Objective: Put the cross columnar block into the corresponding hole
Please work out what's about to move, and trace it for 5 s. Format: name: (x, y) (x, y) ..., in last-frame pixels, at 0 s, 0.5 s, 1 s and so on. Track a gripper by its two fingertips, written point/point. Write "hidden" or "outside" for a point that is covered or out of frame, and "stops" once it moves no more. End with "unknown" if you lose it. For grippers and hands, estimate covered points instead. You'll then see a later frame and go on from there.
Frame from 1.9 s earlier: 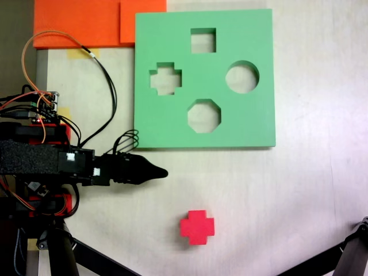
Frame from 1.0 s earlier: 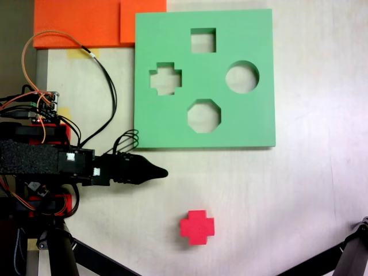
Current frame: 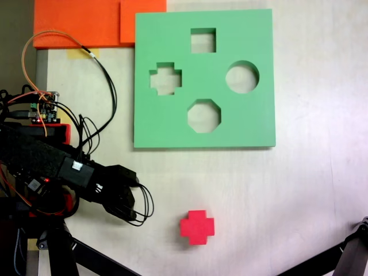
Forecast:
red cross-shaped block: (197, 228) (197, 228) (197, 228) (197, 228) (197, 228) (197, 228) (197, 227) (193, 225) (178, 219) (170, 169) (163, 119)
gripper: (141, 206)/(122, 182) (136, 195)/(115, 172) (157, 215)/(111, 167) (175, 227)/(130, 177) (200, 239)/(158, 191) (209, 244)/(170, 197) (199, 234)/(171, 201) (186, 228)/(163, 199) (172, 233)/(151, 202) (183, 205)/(154, 177) (177, 127)/(140, 115)

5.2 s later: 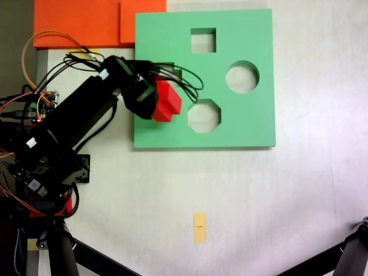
red cross-shaped block: (160, 98) (156, 86) (158, 75) (161, 71) (162, 72) (164, 74) stops
gripper: (170, 113)/(132, 105) (169, 98)/(131, 93) (173, 86)/(135, 83) (177, 81)/(140, 79) (178, 82)/(140, 79) (196, 72)/(134, 70) (184, 135)/(140, 132) (185, 161)/(149, 160) (166, 169)/(133, 166) (164, 168)/(138, 167) (163, 168)/(139, 167)

